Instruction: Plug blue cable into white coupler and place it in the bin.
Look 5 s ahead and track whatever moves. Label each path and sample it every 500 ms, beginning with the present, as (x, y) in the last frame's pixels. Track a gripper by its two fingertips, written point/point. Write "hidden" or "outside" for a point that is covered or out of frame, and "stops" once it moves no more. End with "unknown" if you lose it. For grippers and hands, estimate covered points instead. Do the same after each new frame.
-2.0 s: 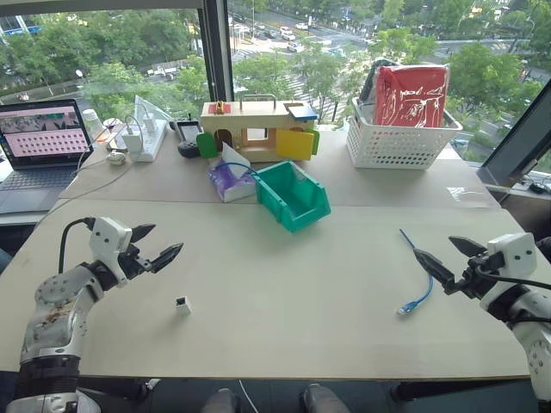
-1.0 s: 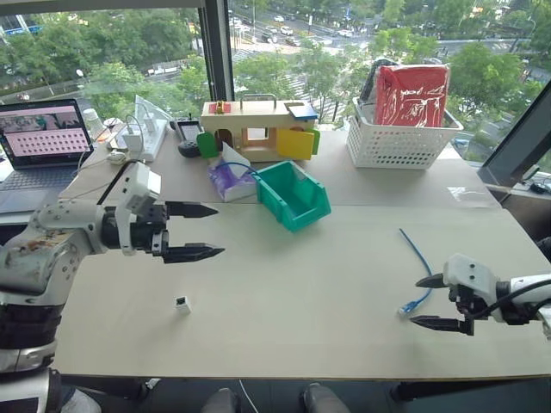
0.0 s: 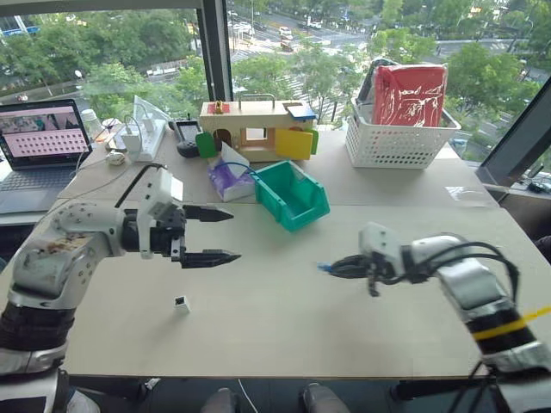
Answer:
blue ethernet cable: (362, 258) (343, 266) (325, 274) (326, 274) (329, 274) (340, 269) (344, 268) (345, 266) (349, 261) (346, 249) (344, 236)
left gripper: (234, 216)/(241, 256) (258, 242)/(263, 281) (282, 268)/(284, 305) (289, 278)/(289, 302) (292, 281)/(293, 289) (306, 281)/(308, 289) (310, 281)/(313, 288) (310, 279)/(314, 290) (307, 275)/(316, 293) (250, 277)/(271, 291) (193, 280)/(226, 289)
right gripper: (330, 267)/(328, 272) (323, 259)/(319, 280) (317, 251)/(311, 289) (326, 252)/(314, 284) (333, 254)/(315, 278) (324, 271)/(317, 277) (316, 273)/(313, 276) (317, 272)/(314, 275) (322, 272)/(319, 274) (320, 260)/(316, 263) (318, 248)/(314, 251)

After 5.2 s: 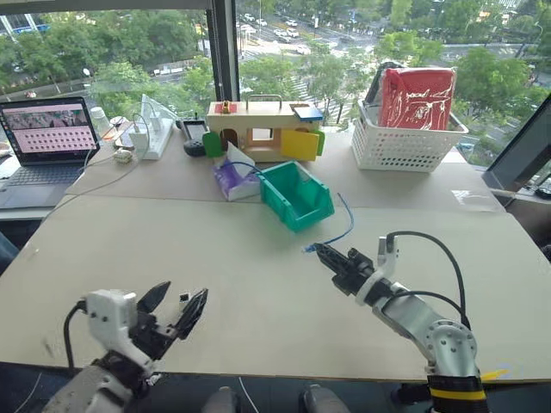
blue ethernet cable: (343, 231) (347, 241) (352, 243) (356, 246) (349, 236) (340, 240) (344, 242) (342, 244) (340, 242) (335, 237) (325, 233)
white coupler: (185, 303) (200, 303) (223, 300) (246, 297) (286, 288) (296, 286) (298, 287) (301, 287) stops
left gripper: (170, 281)/(208, 288) (198, 284)/(227, 290) (227, 288)/(246, 295) (257, 292)/(264, 299) (293, 290)/(299, 298) (303, 290)/(308, 299) (304, 291)/(309, 299) stops
right gripper: (317, 244)/(313, 246) (320, 252)/(317, 255) (325, 255)/(321, 257) (329, 257)/(325, 260) (316, 258)/(312, 261) (311, 267)/(307, 270) (316, 271)/(313, 273) (314, 273)/(311, 275) stops

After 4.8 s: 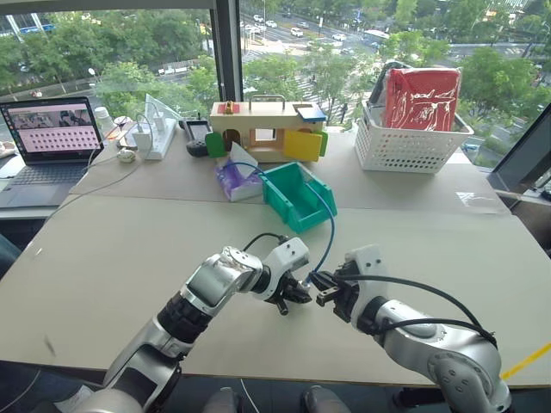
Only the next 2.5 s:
blue ethernet cable: (330, 232) (317, 234) (324, 227) (362, 145) (303, 159) (294, 180)
white coupler: (304, 287) (305, 293) (306, 285) (319, 196) (302, 206) (302, 211)
left gripper: (307, 292)/(312, 299) (307, 295)/(311, 303) (304, 295)/(311, 306) (288, 250)/(313, 273) (251, 225)/(281, 244) (237, 209)/(267, 225)
right gripper: (313, 272)/(309, 275) (310, 278)/(307, 282) (314, 269)/(311, 273) (334, 180)/(331, 184) (307, 180)/(303, 184) (353, 141)/(326, 157)

